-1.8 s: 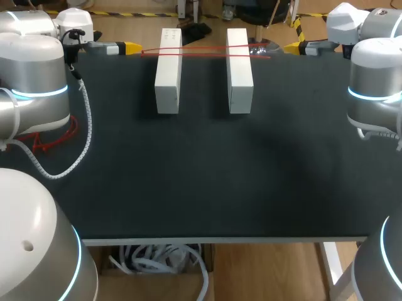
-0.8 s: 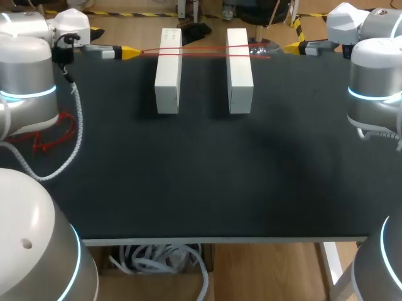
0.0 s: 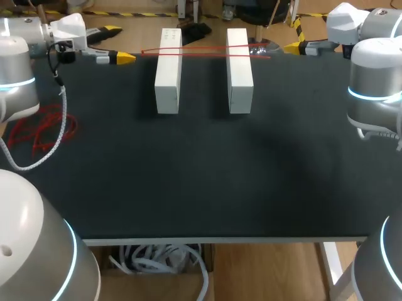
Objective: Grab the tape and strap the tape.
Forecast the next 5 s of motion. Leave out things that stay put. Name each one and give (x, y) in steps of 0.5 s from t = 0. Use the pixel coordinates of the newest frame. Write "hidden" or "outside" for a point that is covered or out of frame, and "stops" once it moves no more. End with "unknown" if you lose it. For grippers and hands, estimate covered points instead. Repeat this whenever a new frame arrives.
robot's left gripper: (126, 42) (130, 46) (132, 48) (136, 49) (139, 51) (139, 52) (140, 54) (140, 54) (140, 55) (137, 49) (137, 50)

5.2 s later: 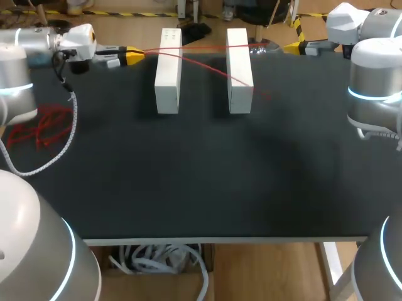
red cable tie: (204, 65) (204, 59) (203, 52) (203, 47) stops
robot's left gripper: (139, 54) (137, 54) (135, 51) (135, 46) stops
robot's right gripper: (305, 33) (305, 33) (305, 33) (305, 33) (305, 33) (305, 33) (304, 29) (301, 37) (291, 52) (276, 64) (262, 64)

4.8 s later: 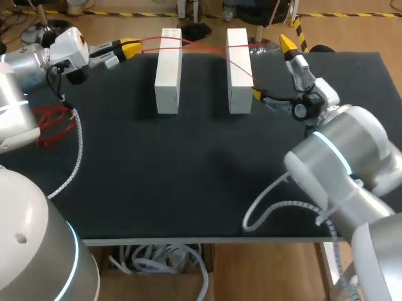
robot's right gripper: (267, 64) (255, 62) (249, 53) (245, 54) (245, 49) (247, 56) (245, 57) (243, 50) (246, 43) (255, 40) (260, 41)

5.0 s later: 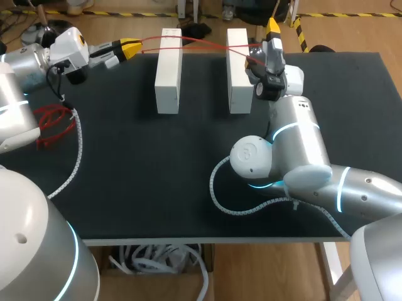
red cable tie: (203, 41) (203, 41) (203, 41) (205, 39) (207, 38) (209, 38) (210, 40) (209, 37) (208, 34) (209, 31) (210, 27)

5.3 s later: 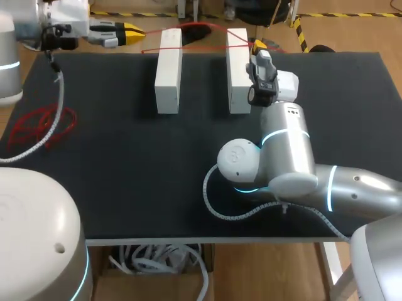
red cable tie: (210, 24) (211, 23) (211, 23) (212, 24) (212, 24) (213, 23) (214, 22) (215, 23) (218, 26) (220, 30) (222, 31)
robot's left gripper: (139, 33) (142, 29) (143, 24) (143, 25) (144, 23) stops
robot's right gripper: (258, 46) (258, 46) (258, 46) (258, 46) (257, 46) (257, 46) (257, 46) (259, 45) (259, 38) (263, 33) (267, 28)

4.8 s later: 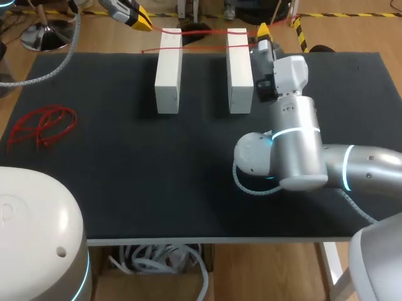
red cable tie: (221, 32) (222, 30) (224, 36) (224, 36) (224, 35) (224, 35) (223, 40) (220, 43) (218, 46) (215, 49) (207, 52)
robot's right gripper: (265, 30) (269, 25) (272, 19) (273, 16) (273, 16) (273, 16) (272, 19) (272, 24) (263, 18) (251, 8) (236, 6)

